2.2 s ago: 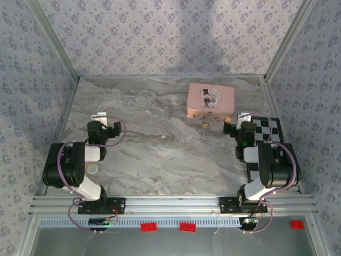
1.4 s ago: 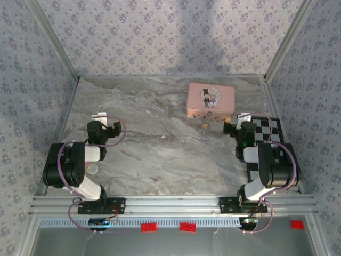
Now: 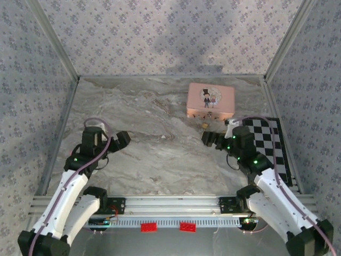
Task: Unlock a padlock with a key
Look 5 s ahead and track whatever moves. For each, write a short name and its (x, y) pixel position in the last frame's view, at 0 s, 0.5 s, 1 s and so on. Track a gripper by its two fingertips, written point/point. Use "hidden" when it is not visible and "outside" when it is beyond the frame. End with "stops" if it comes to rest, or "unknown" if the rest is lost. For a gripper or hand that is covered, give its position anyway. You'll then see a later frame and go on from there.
small silver key: (156, 179) hidden hidden hidden hidden hidden hidden hidden hidden (165, 151) (162, 144)
robot's left gripper: (105, 142)/(122, 134) (108, 152)/(124, 145) (102, 153)/(118, 146) (101, 155)/(117, 148) (102, 156)/(117, 149) (102, 157)/(118, 149) (102, 157)/(118, 149) (103, 157)/(118, 149) (105, 156)/(120, 148) (116, 149)/(129, 140) (131, 135)/(139, 128)
robot's right gripper: (204, 131)/(221, 132) (167, 161)/(184, 155) (152, 175)/(165, 169) (149, 179)/(158, 175) (150, 179)/(156, 176) (152, 179)/(156, 177) (153, 178)/(155, 177) (152, 178)/(153, 178) (156, 173)/(156, 173) (166, 153)/(166, 153) (165, 141)/(165, 141)

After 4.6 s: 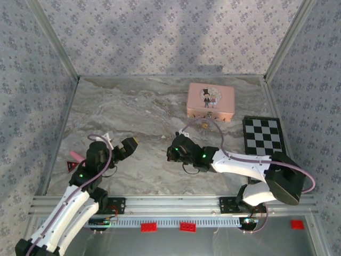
small silver key: (165, 151) (161, 142) (159, 137) (159, 137) (158, 135) (158, 135) (158, 135) (157, 135) (153, 131) (154, 128) (155, 125)
robot's left gripper: (120, 146)/(132, 138) (135, 133)/(143, 126) (144, 130)/(151, 125) (146, 128)/(151, 124) (149, 129)/(153, 126) (150, 129)/(153, 127) (150, 129)/(153, 127) (151, 128)/(151, 128) (147, 126)/(148, 126) (149, 122)/(149, 122) (151, 117)/(151, 117)
robot's right gripper: (167, 149)/(167, 149) (163, 140)/(163, 140) (161, 135)/(161, 135) (160, 134)/(161, 134) (160, 132)/(160, 132) (160, 132)/(160, 132) (159, 132)/(159, 132) (159, 132)/(159, 132) (157, 129)/(164, 131) (159, 122)/(164, 123) (159, 120)/(162, 122)

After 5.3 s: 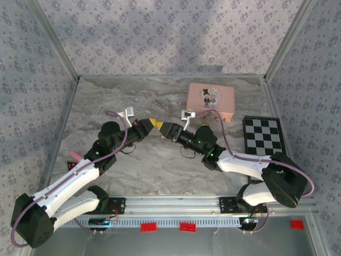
small silver key: (156, 124) hidden hidden hidden hidden (157, 124) (159, 124) (166, 121) hidden hidden hidden
robot's left gripper: (151, 117)/(151, 117) (152, 117)/(152, 117) (152, 118)/(152, 117) (152, 118)/(152, 118) (152, 118)/(152, 118) (151, 118)/(151, 118) (150, 119)/(151, 118) (132, 120)/(144, 116) (160, 128)/(173, 129) (190, 124)/(200, 128) (195, 120)/(204, 123)
robot's right gripper: (158, 121)/(161, 122) (157, 122)/(160, 123) (157, 123)/(159, 123) (158, 123)/(159, 123) (158, 122)/(160, 122) (159, 122)/(160, 122) (159, 122)/(159, 122) (178, 118)/(178, 119) (211, 132)/(211, 132) (226, 133)/(226, 133) (227, 137)/(227, 137)

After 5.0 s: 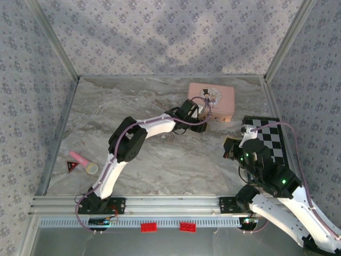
robot's left gripper: (195, 120)/(204, 123) (200, 118)/(206, 120) (201, 118)/(208, 120) (203, 118)/(209, 120) (204, 119)/(209, 120) (203, 120)/(209, 121) (204, 121)/(208, 122) stops

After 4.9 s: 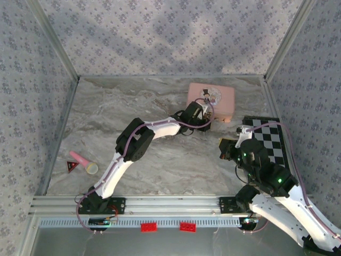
small silver key: (218, 139) hidden hidden hidden hidden (188, 145) (180, 143) (176, 142) stops
small brass padlock: hidden hidden hidden hidden (159, 132) (166, 135) stops
pink tin box: (210, 102) (203, 102) (175, 102) (148, 103) (150, 109) (156, 113) stops
robot's left gripper: (207, 120)/(209, 120) (195, 119)/(196, 119) (164, 117)/(165, 117) (150, 122)/(151, 122) (154, 127)/(155, 126) (162, 131)/(162, 130) stops
robot's right gripper: (221, 137)/(222, 137) (219, 137)/(220, 137) (214, 137)/(214, 137) (206, 140)/(206, 140) (197, 146)/(197, 146) (188, 147)/(188, 147) (179, 143)/(179, 143) (175, 140)/(175, 140) stops

